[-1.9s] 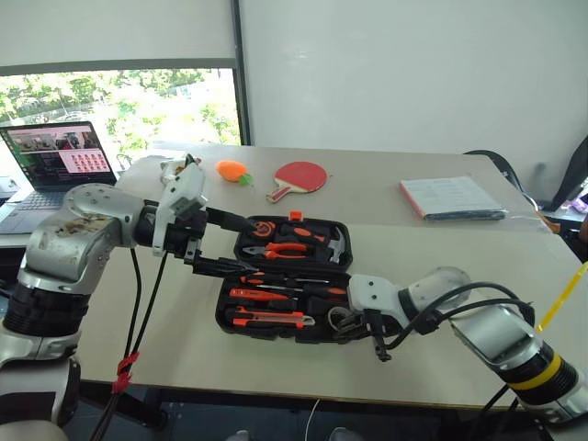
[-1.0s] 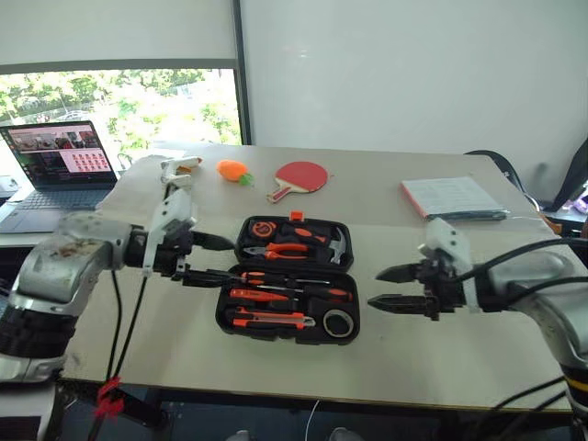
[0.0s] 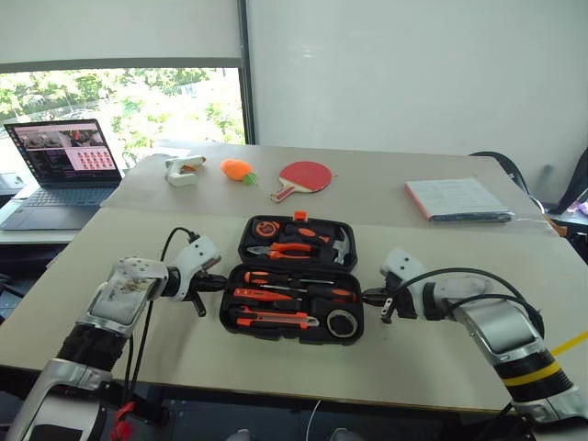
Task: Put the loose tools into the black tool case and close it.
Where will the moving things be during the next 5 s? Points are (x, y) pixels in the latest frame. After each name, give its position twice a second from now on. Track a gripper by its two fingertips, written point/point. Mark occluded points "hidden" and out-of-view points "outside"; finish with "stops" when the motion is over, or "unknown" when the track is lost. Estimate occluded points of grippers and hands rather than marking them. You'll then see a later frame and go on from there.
black tool case: (293, 280) (289, 310) (291, 316) (293, 316) (292, 316) (294, 315) (295, 315) (295, 313) (297, 305) (299, 297) (301, 292)
black tape roll: (342, 323) (344, 362) (346, 367) (348, 367) (347, 368) (348, 367) (349, 367) (349, 367) (350, 360) (351, 354) (351, 351)
left gripper: (227, 280)/(227, 285) (219, 313)/(218, 319) (217, 319)/(217, 327) (231, 271)/(231, 276) (239, 268)/(239, 273) (242, 271)/(242, 275) (240, 269)/(240, 274) (240, 269)/(240, 275) (238, 265)/(239, 270) (236, 260)/(239, 265) (236, 256)/(241, 262)
right gripper: (361, 294)/(360, 298) (365, 324)/(364, 332) (373, 325)/(367, 343) (387, 277)/(365, 288) (363, 281)/(358, 284) (356, 283)/(354, 287) (351, 284)/(350, 289) (356, 282)/(356, 287) (364, 278)/(362, 283) (370, 274)/(367, 281) (377, 276)/(372, 282)

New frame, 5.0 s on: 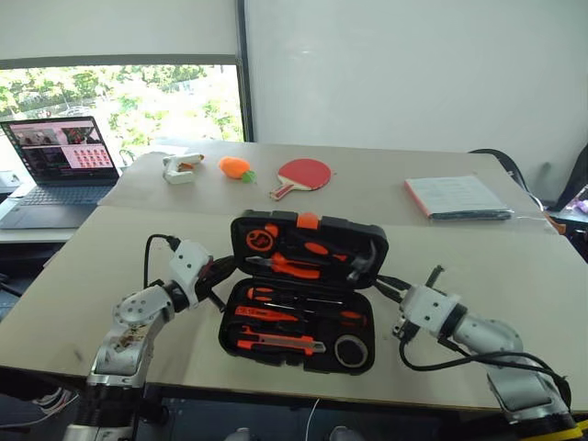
black tool case: (301, 292) (300, 308) (298, 323) (297, 332) (295, 329) (298, 327) (301, 325) (301, 324) (301, 324) (300, 323) (298, 320)
left gripper: (236, 256)/(241, 262) (212, 268)/(219, 283) (188, 279)/(198, 305) (209, 267)/(215, 287) (259, 266)/(261, 270) (279, 269)/(281, 272) (298, 271)/(300, 274) (309, 292)/(310, 296) (311, 297)/(310, 302) stops
right gripper: (377, 276)/(372, 282) (377, 314)/(375, 319) (378, 352)/(378, 356) (364, 394)/(363, 397) (338, 389)/(338, 395) (349, 379)/(349, 385) (361, 370)/(360, 374) (351, 367)/(350, 370) (340, 362)/(339, 366) (330, 357)/(329, 361) (324, 353)/(323, 357)

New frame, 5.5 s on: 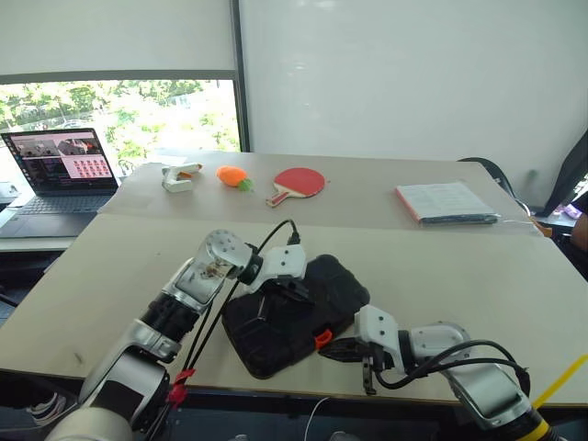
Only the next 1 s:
left gripper: (314, 299)/(311, 303) (259, 277)/(260, 293) (189, 250)/(197, 281)
right gripper: (319, 349)/(318, 353) (373, 325)/(370, 346) (443, 297)/(437, 339)

